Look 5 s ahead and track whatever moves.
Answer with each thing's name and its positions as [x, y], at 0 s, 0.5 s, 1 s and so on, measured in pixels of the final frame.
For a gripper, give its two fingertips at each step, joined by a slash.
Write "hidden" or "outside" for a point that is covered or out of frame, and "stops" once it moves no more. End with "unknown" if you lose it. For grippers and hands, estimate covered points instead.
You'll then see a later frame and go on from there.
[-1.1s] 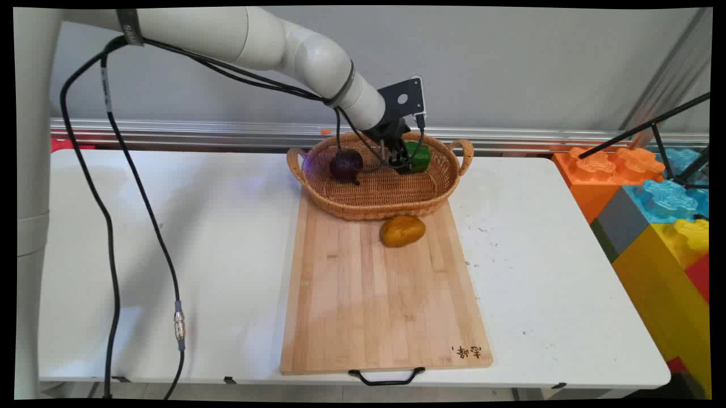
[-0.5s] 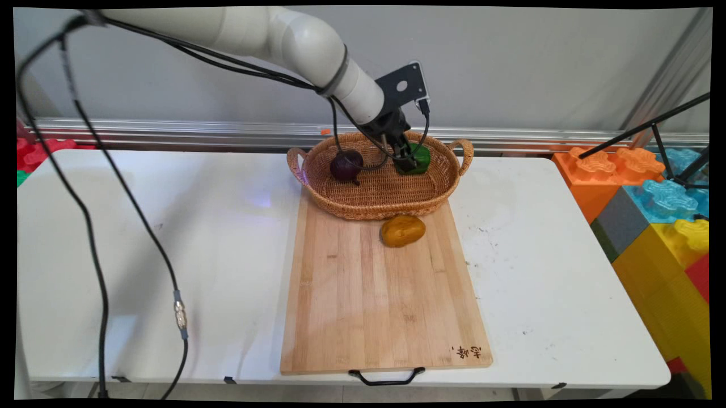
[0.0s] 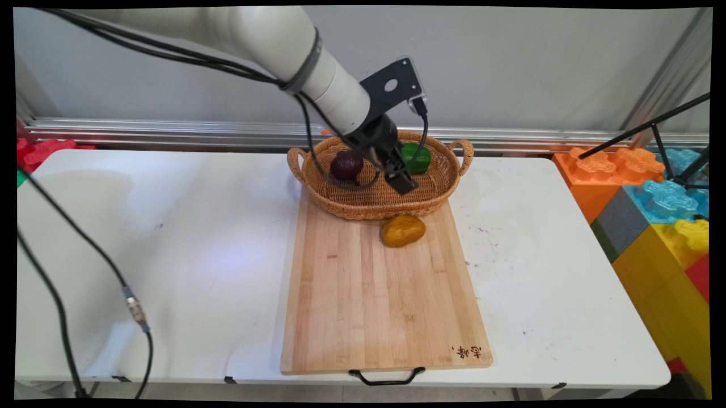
yellow-brown potato: [403, 231] [403, 231] [403, 231] [403, 231] [403, 231] [403, 231] [405, 232] [406, 231] [405, 231] [403, 201] [389, 150]
black robot gripper: [408, 190]/[407, 158] [400, 220]/[399, 183] [391, 250]/[391, 209] [391, 259]/[391, 217] [397, 261]/[396, 218] [405, 262]/[402, 220] [408, 259]/[404, 223] [404, 253]/[399, 226] [401, 252]/[396, 226] [396, 222]/[392, 196] [381, 169]/[377, 146]

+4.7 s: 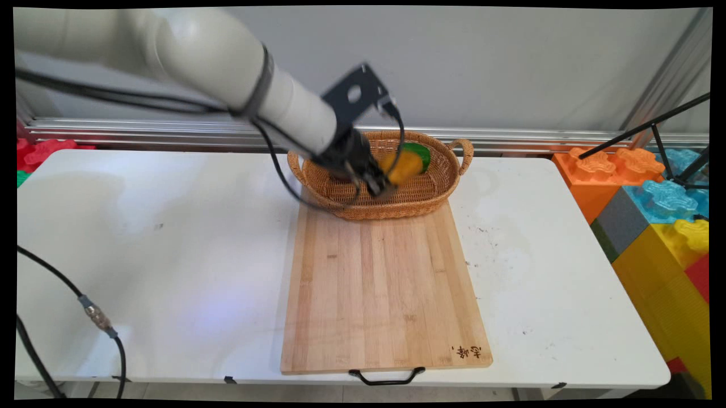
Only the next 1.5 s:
yellow-brown potato: [400, 170] [379, 133] [381, 160] [369, 183]
black robot gripper: [391, 190]/[388, 165] [371, 151]/[368, 128] [373, 176]/[370, 154] [373, 189]/[371, 160]

